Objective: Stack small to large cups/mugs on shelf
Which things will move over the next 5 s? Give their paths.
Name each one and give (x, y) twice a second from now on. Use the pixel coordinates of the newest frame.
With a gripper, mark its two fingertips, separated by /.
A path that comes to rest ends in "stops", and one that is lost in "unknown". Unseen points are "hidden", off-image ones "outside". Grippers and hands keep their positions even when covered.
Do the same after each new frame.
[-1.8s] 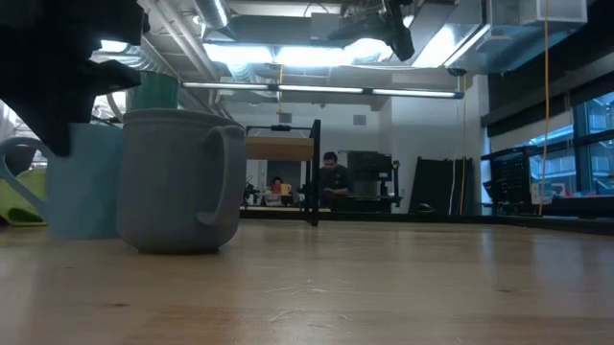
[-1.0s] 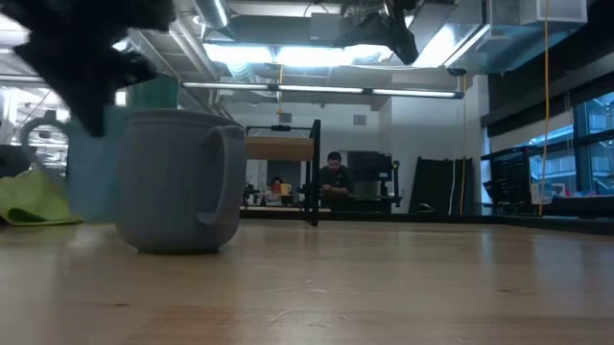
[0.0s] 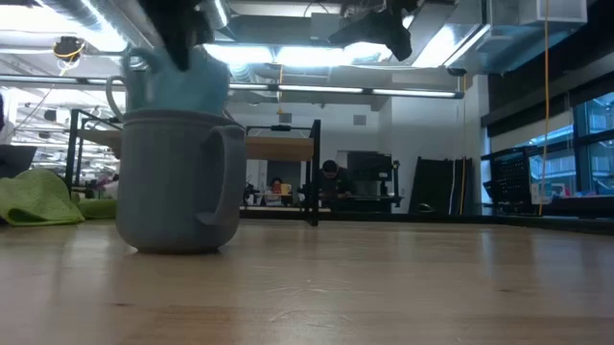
light blue mug: (177, 97) (198, 85) (210, 89) (214, 106) (212, 112) stops
robot's left gripper: (186, 74)/(185, 73) (204, 64)/(204, 63) (219, 76)/(219, 76) (220, 95)/(220, 95) (217, 103)/(217, 102) (218, 99)/(218, 97) (222, 80)/(223, 78) (202, 37)/(197, 28) (164, 51)/(166, 38) (156, 115)/(168, 104) (149, 135)/(162, 125)
robot's right gripper: (313, 0)/(326, 40) (316, 9)/(331, 48) (316, 9)/(331, 49) (316, 9)/(331, 49) (316, 9)/(331, 49) (316, 9)/(331, 49) (316, 13)/(332, 52) (317, 20)/(332, 58) outside/(325, 40) outside/(321, 36) outside/(321, 39)

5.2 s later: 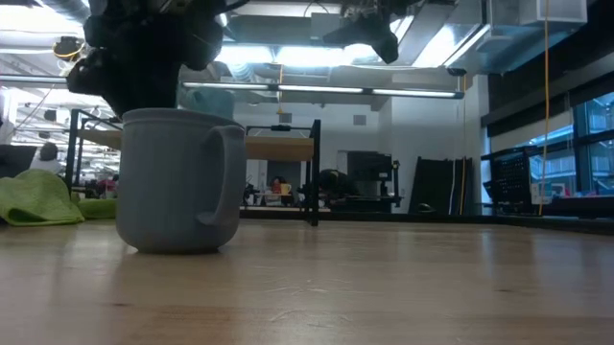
gray mug: (179, 181) (178, 178) (177, 142) (237, 45) (255, 67) (274, 89) (274, 106) (275, 106) (274, 106) (275, 113) (274, 114)
robot's left gripper: (150, 146)/(163, 137) (157, 155)/(164, 149) (182, 136)/(182, 136) (251, 36)/(251, 36) (265, 65)/(265, 65) (288, 73)/(288, 73) (281, 92)/(281, 92) (278, 95)/(278, 95) (276, 95)/(276, 95) (278, 103)/(278, 103) (275, 104)/(275, 104)
robot's right gripper: outside/(321, 40) (315, 8)/(325, 47) (319, 18)/(332, 57) (325, 32)/(342, 66) (324, 18)/(343, 56) (324, 17)/(345, 56) stops

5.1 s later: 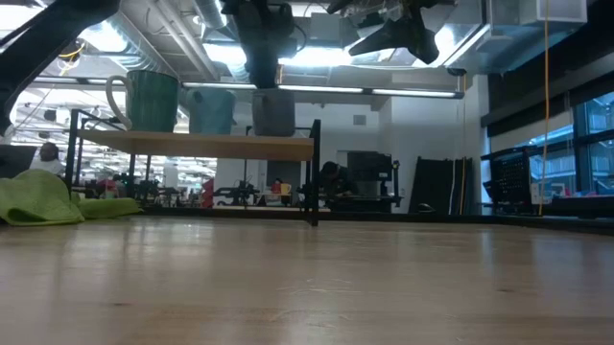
robot's left gripper: (275, 104)/(275, 104) (280, 111)/(280, 110) (275, 98)/(275, 97) outside outside outside (146, 42)/(137, 20) (121, 111)/(110, 96) (104, 172)/(89, 169) stops
robot's right gripper: (326, 13)/(346, 53) (327, 15)/(347, 54) (326, 13)/(345, 53) outside outside outside outside outside/(476, 31) (524, 109)/(481, 141) (528, 122)/(485, 151) (528, 122)/(485, 151)

